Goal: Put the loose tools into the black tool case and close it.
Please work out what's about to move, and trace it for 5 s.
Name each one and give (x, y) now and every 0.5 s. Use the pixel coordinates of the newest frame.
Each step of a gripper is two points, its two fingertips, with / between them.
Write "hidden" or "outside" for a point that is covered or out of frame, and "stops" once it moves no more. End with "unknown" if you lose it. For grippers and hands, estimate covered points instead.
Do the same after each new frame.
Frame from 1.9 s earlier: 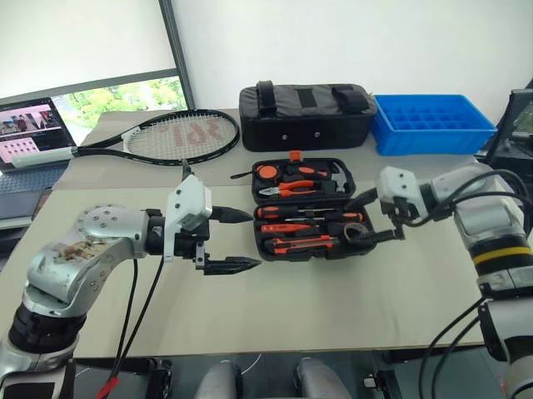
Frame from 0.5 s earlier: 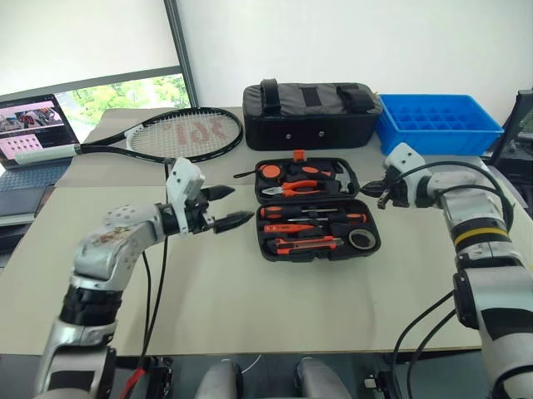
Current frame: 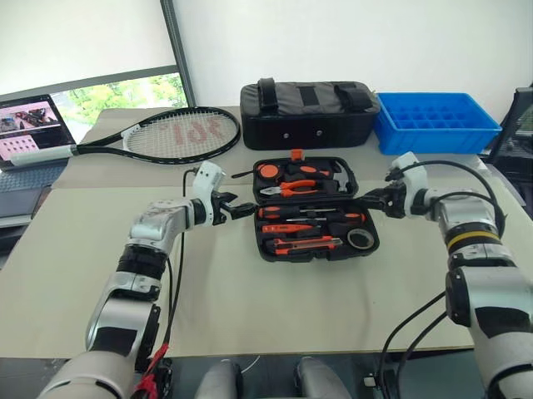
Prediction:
black tool case: (314, 210) (318, 209) (316, 211) (313, 224) (308, 235) stops
left gripper: (238, 196)/(258, 207) (253, 201)/(269, 208) (257, 200)/(264, 203) (249, 210)/(255, 212) (243, 214)/(249, 217) (236, 207)/(241, 209) (242, 194)/(245, 197) (244, 196)/(246, 199) (249, 194)/(250, 199) stops
right gripper: (356, 198)/(353, 201) (351, 202)/(348, 206) (354, 203)/(350, 207) (355, 217)/(350, 221) (354, 227)/(349, 232) (356, 213)/(352, 217) (356, 197)/(354, 200) (352, 201)/(351, 207) stops

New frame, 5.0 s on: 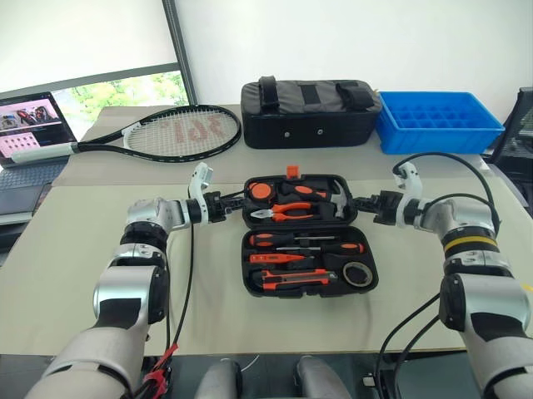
black tool case: (306, 237) (307, 237) (309, 237) (309, 237) (311, 237) (311, 237) (311, 237) (310, 234) (306, 220) (302, 202) (305, 218)
left gripper: (249, 198)/(250, 203) (243, 193)/(245, 197) (229, 180)/(233, 182) (215, 168)/(222, 169) (213, 169)/(235, 174) (246, 183)/(248, 188) (253, 195)/(254, 201) (253, 193)/(254, 201) (249, 180)/(251, 188) (244, 165)/(247, 170) (241, 196)/(243, 205)
right gripper: (350, 199)/(349, 206) (350, 200)/(349, 206) (351, 200)/(351, 207) (352, 200)/(351, 207) (352, 200)/(352, 207) (353, 200)/(352, 207) (354, 200)/(353, 207) (354, 198)/(354, 205) (356, 188)/(354, 195) (360, 178)/(356, 185) (367, 196)/(362, 204)

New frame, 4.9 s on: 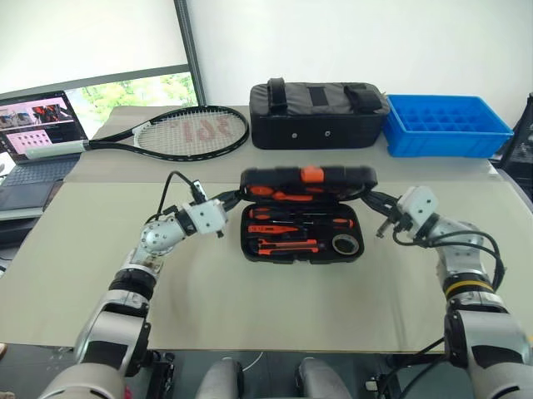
black tool case: (306, 214) (302, 230) (303, 230) (302, 230) (297, 213) (298, 210) (301, 211) stops
left gripper: (242, 190)/(245, 195) (234, 217)/(236, 245) (233, 175)/(247, 206) (268, 189)/(279, 218) (280, 192)/(290, 219) (279, 196)/(291, 221) (281, 196)/(293, 220) (282, 194)/(295, 217) stops
right gripper: (362, 190)/(359, 195) (386, 217)/(375, 240) (375, 252)/(367, 276) (344, 259)/(330, 277) (347, 218)/(331, 233) (346, 229)/(327, 241) (334, 237)/(312, 245) (328, 237)/(307, 244) (326, 237)/(312, 241) stops

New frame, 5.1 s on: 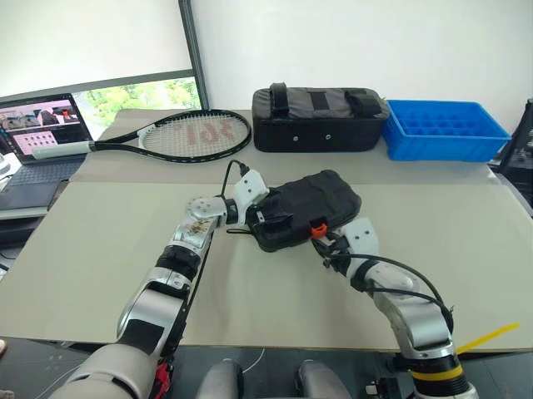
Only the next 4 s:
left gripper: (282, 193)/(294, 215) (283, 192)/(294, 215) (285, 193)/(297, 215) (285, 193)/(297, 215) (285, 193)/(297, 215) (284, 192)/(296, 215) (266, 203)/(280, 224) (239, 221)/(255, 240) (219, 234)/(237, 252)
right gripper: (326, 233)/(311, 238) (324, 234)/(306, 240) (330, 235)/(307, 245) (332, 239)/(315, 246) (327, 237)/(320, 240) (324, 234)/(319, 237) (343, 233)/(333, 241) (375, 234)/(357, 248) (395, 239)/(371, 260)

